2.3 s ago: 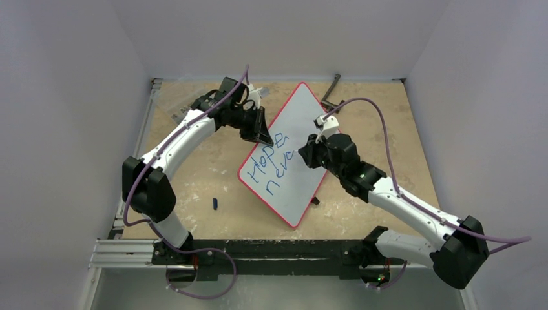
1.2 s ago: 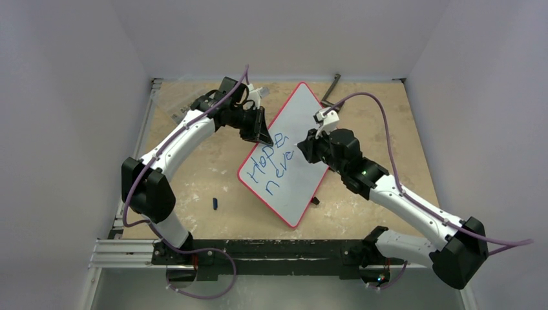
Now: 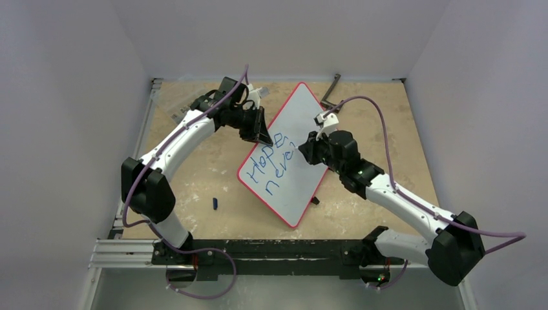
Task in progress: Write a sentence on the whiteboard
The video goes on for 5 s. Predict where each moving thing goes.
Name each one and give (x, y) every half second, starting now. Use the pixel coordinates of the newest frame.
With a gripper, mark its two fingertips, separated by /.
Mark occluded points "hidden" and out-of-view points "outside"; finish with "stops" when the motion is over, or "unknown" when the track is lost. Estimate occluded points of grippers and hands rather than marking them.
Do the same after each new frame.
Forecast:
white marker pen: (306, 150) (307, 154) (305, 149) (307, 141) (313, 134) (319, 127) (316, 144) (308, 167) (298, 186) (293, 192) (291, 190)
robot's right gripper: (301, 146)/(302, 146) (302, 151)/(304, 151) (300, 146)/(301, 146) (298, 137)/(300, 136) (305, 132)/(307, 131) (316, 122)/(318, 121) (317, 136)/(319, 135) (305, 166)/(306, 165) (289, 188)/(290, 187) stops

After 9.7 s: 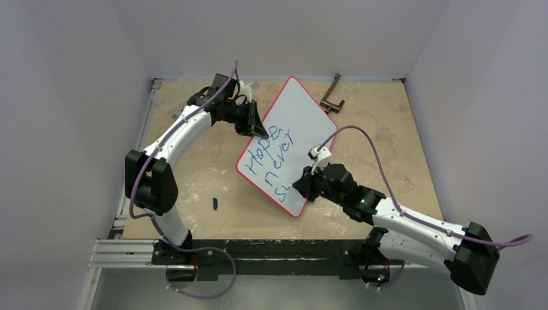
white marker pen: (299, 186) (297, 181) (300, 185) (304, 187) (304, 184) (302, 182) (300, 180) (300, 179) (299, 177) (297, 173) (297, 168)
robot's right gripper: (294, 184)/(296, 183) (291, 178)/(292, 177) (296, 183)/(297, 183) (300, 185)/(301, 185) (298, 173)/(299, 173) (292, 171)/(293, 171) (293, 174)/(294, 173) (298, 182)/(299, 181) (294, 177)/(296, 176) (291, 170)/(292, 170) (291, 164)/(293, 163)

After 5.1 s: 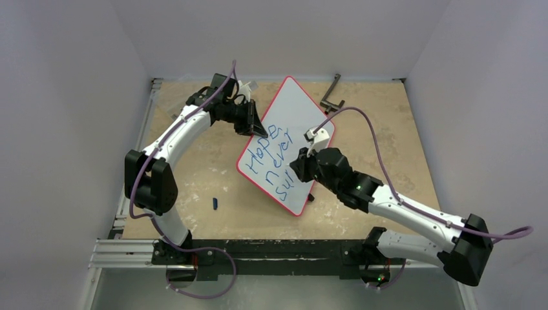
white marker pen: (297, 167) (296, 166) (299, 170) (303, 175) (304, 178) (302, 174) (299, 168) (301, 165) (308, 159) stops
robot's right gripper: (292, 163)/(294, 162) (292, 162)/(293, 162) (292, 166)/(294, 165) (297, 172)/(299, 172) (299, 175)/(301, 175) (296, 171)/(298, 171) (293, 165)/(295, 165) (296, 161)/(298, 161) (306, 152)/(307, 151) (304, 155)/(305, 155) (302, 157)/(303, 157)

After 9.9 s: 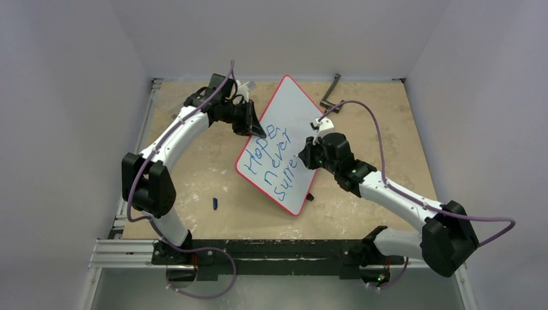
white marker pen: (306, 156) (308, 159) (306, 156) (305, 151) (306, 150) (310, 153) (312, 153) (312, 147) stops
robot's right gripper: (300, 154)/(302, 154) (302, 158)/(304, 157) (301, 154)/(302, 154) (299, 148)/(300, 148) (301, 147)/(302, 147) (305, 152)/(306, 152) (307, 151)/(308, 151) (309, 145)/(311, 144) (306, 140)/(308, 140) (304, 139)/(305, 139) (304, 145)/(306, 145)

